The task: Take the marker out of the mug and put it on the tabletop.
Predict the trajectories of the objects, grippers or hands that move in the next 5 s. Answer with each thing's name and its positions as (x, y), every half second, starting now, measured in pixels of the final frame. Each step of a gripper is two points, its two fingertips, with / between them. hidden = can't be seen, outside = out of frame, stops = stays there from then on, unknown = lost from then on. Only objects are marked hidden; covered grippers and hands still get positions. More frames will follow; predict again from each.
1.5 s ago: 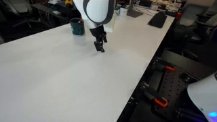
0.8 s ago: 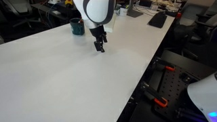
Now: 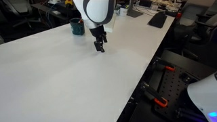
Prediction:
gripper: (106, 42)/(103, 52) (106, 42)/(103, 52) (106, 42)/(103, 52) (104, 41)/(101, 50) (86, 20)/(82, 29) outside/(66, 1) outside/(68, 3) outside/(66, 5) outside outside outside

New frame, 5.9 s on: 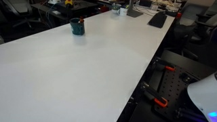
marker with red cap: (79, 25) (79, 25) (79, 25) (79, 25) (79, 25) (79, 25) (79, 25) (79, 25) (80, 24) (75, 16) (69, 5)
gripper: outside outside outside/(71, 6) (78, 6)/(71, 13) (79, 11)/(72, 17) (81, 14)/(74, 20) (80, 17)/(77, 20) (84, 19)/(79, 22) (84, 20)/(82, 21) (81, 17)/(79, 18) outside

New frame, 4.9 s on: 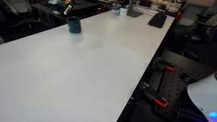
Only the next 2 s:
marker with red cap: (70, 7) (71, 0) (85, 2) (98, 14) (98, 23)
gripper: (73, 4)/(71, 5) outside outside (102, 11)/(101, 12) (101, 19)/(100, 21)

